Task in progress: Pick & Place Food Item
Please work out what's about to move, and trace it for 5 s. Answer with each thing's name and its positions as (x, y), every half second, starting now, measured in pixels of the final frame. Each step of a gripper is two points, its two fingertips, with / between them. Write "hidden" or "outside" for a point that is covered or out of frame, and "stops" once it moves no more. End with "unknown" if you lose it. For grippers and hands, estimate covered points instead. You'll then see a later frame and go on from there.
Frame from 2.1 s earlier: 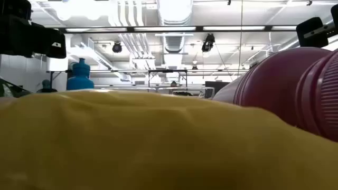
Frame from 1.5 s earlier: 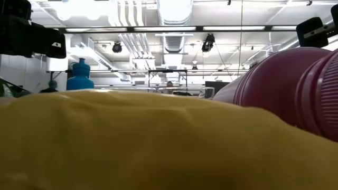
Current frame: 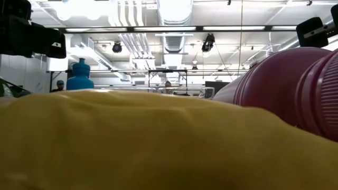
robot's right gripper: outside outside outside outside outside outside (276, 15)/(276, 15) (271, 14)/(271, 14) (271, 14)/(271, 15) (271, 15)/(271, 15) (271, 27)/(271, 27)

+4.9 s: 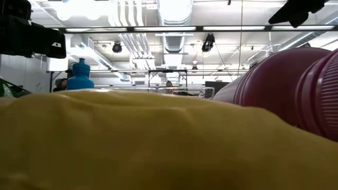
robot's right gripper: (270, 24)/(270, 25) (290, 48)/(290, 48) (307, 48)/(307, 48) (303, 56)/(303, 56) (288, 64)/(290, 64) (282, 75)/(288, 74) (291, 82)/(288, 82) (293, 94)/(287, 94) (290, 97)/(283, 96) (295, 94)/(288, 94) (292, 97)/(285, 96)

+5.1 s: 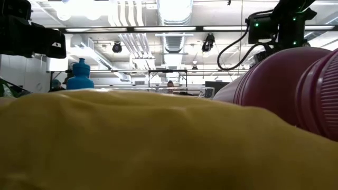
robot's right gripper: (289, 98)/(283, 97) (286, 98)/(292, 96) (290, 106)/(305, 106) (288, 114)/(305, 115) (292, 119)/(309, 120) (291, 123)/(308, 125) (287, 124)/(304, 126) (286, 124)/(303, 125) (294, 125)/(296, 125) stops

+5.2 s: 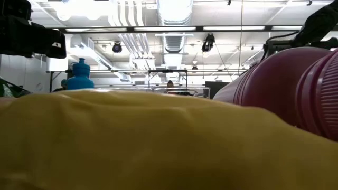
yellow squeeze bottle: hidden hidden hidden hidden (283, 84) (270, 72) (257, 62) (248, 65) (248, 70) (263, 69) (266, 73)
robot's right gripper: (300, 120)/(300, 120) (297, 99)/(297, 99) (291, 84)/(292, 84) (286, 70)/(287, 70) (280, 51)/(280, 51) (267, 37)/(268, 37) (256, 32)/(256, 32) (250, 32)/(250, 32) (252, 39)/(252, 39) (261, 39)/(261, 39) (270, 42)/(270, 42)

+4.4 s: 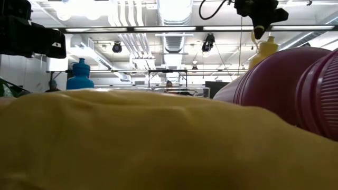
yellow squeeze bottle: (262, 69) (265, 72) (269, 76) (270, 78) (269, 80) (266, 81) (259, 83) (248, 88) (238, 89) (226, 87) (219, 91)
robot's right gripper: (259, 39)/(259, 39) (270, 42)/(270, 42) (270, 45)/(270, 45) (268, 49)/(268, 49) (267, 49)/(267, 49) (262, 49)/(262, 50) (256, 52)/(257, 52) (247, 60)/(247, 60) (235, 63)/(235, 63) (221, 62)/(221, 62) (218, 68)/(218, 68)

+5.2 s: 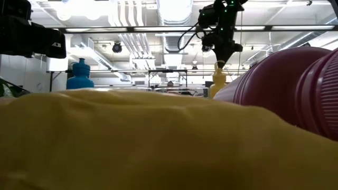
robot's right gripper: (220, 69)/(220, 69) (221, 76)/(221, 76) (217, 77)/(217, 77) (218, 76)/(218, 76) (217, 76)/(217, 76) (217, 76)/(217, 76) (217, 76)/(217, 76) (214, 75)/(218, 76) (212, 70)/(217, 72) (213, 42)/(218, 45) (224, 20)/(227, 26)

